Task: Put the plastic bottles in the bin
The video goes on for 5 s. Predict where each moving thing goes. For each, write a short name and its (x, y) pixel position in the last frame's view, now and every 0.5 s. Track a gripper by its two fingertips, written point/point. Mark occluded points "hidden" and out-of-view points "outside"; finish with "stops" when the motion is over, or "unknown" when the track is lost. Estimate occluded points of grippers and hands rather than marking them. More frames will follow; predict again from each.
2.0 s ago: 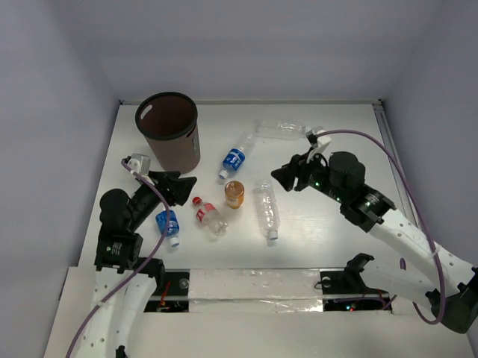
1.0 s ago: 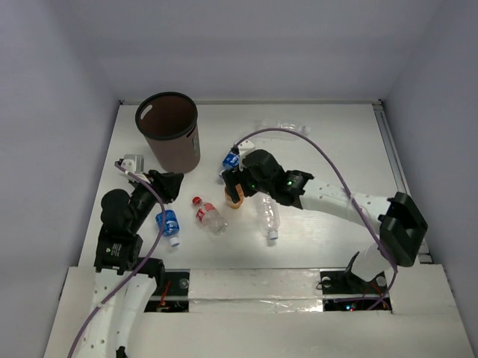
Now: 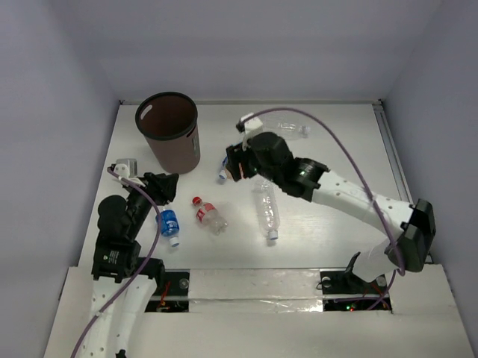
small orange bottle: (235, 166) (184, 87) (173, 125) (176, 135) hidden hidden hidden hidden hidden hidden hidden
red-label bottle: (211, 216) (211, 216) (211, 216) (211, 216) (211, 216) (212, 215) (202, 177) (182, 116) (170, 97) (170, 131) (170, 131)
left gripper: (172, 174)/(178, 175) (160, 173)/(165, 174) (161, 175)/(167, 175) (155, 175)/(160, 176) (155, 175)/(161, 176) (156, 175)/(162, 176) (157, 175)/(162, 176) (157, 175)/(162, 176) (158, 175)/(164, 177) (158, 175)/(164, 177) (154, 175)/(159, 177)
right gripper: (227, 166)/(238, 181) (177, 87)/(189, 110) (164, 111)/(181, 122) (206, 129)/(219, 152) (196, 215)/(209, 227) (205, 224)/(218, 218) (197, 184)/(208, 188) (176, 122)/(189, 137) (162, 104)/(177, 116) (174, 116)/(183, 130) (173, 187)/(187, 200)

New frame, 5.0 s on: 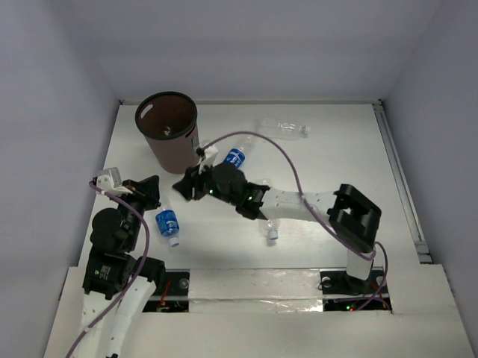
blue-label bottle: (166, 216) (166, 216) (166, 211) (173, 187) (178, 124) (174, 77) (165, 97) (165, 133) stops
left gripper: (154, 175)/(159, 177) (156, 175)/(161, 176) (155, 174)/(160, 176) (150, 174)/(155, 175) (143, 175)/(148, 175) (146, 175)/(152, 176) (146, 175)/(152, 176) (146, 175)/(152, 176) (180, 165)/(185, 166) (226, 140)/(238, 160) (234, 131)/(260, 145)
right gripper: (173, 186)/(187, 200) (165, 218)/(177, 227) (164, 223)/(177, 230) (176, 205)/(191, 217) (180, 148)/(193, 165) (170, 101)/(182, 116) (164, 116)/(178, 125) (167, 119)/(176, 133) (236, 140)/(247, 163) (274, 181)/(287, 205) (281, 184)/(290, 208)

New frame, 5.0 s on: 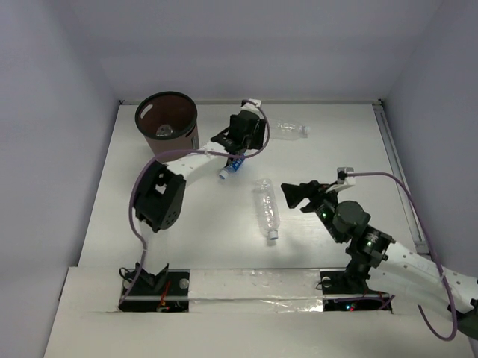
blue-label bottle: (238, 154) (237, 154) (236, 148) (239, 112) (176, 83) (155, 92) (156, 103) (159, 116) stops
clear unlabelled bottle: (267, 208) (267, 208) (267, 208) (267, 208) (267, 208) (268, 207) (270, 198) (271, 187) (249, 133) (207, 83) (187, 88)
left gripper: (234, 131)/(260, 145) (235, 135)/(257, 150) (236, 131)/(253, 141) (235, 94)/(255, 98) (161, 66)/(182, 65) (142, 75)/(161, 75) (141, 85)/(165, 87) (136, 87)/(156, 82) (145, 112)/(153, 110) (152, 160)/(165, 158) (149, 172)/(164, 170)
right gripper: (281, 184)/(291, 208) (274, 190)/(284, 211) (269, 193)/(279, 212) (265, 183)/(270, 196) (258, 200)/(272, 198) (258, 201)/(273, 199) (257, 187)/(269, 195) (258, 173)/(272, 188) (238, 117)/(254, 143) (195, 67)/(206, 93) (175, 75)/(184, 98)

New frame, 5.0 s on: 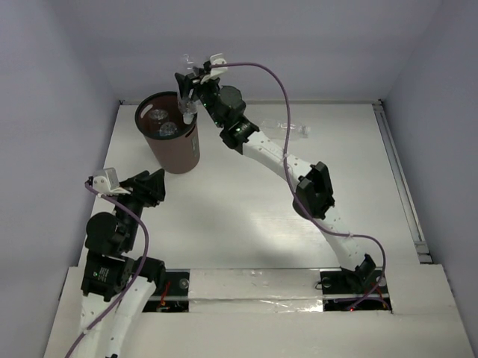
clear unlabelled bottle: (187, 88) (173, 106) (173, 110) stops
clear unlabelled bottle: (282, 129) (282, 129) (282, 129) (282, 129) (282, 129) (282, 132) (278, 144) (268, 166) (264, 172) (267, 174) (240, 103)
right gripper: (176, 75)/(184, 98) (162, 99)/(173, 121) (223, 78)/(240, 105) (270, 89)/(282, 113) (266, 114)/(278, 130) (264, 123)/(276, 136) (262, 132)/(271, 146) (253, 162)/(262, 162) (241, 171)/(252, 167) (241, 169)/(252, 164) (221, 92)/(244, 110)

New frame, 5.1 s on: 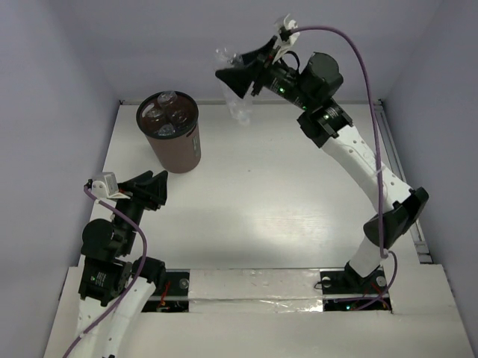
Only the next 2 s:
clear unlabelled bottle: (234, 86) (178, 84) (176, 96) (177, 104) (175, 110)
left gripper: (152, 172)/(167, 172) (152, 172)/(167, 172) (152, 172)/(167, 172) (149, 172)/(167, 171) (140, 172)/(165, 169)
right gripper: (216, 73)/(242, 97) (164, 68)/(184, 92) (162, 84)/(178, 105) (162, 96)/(175, 115) (160, 107)/(173, 126)

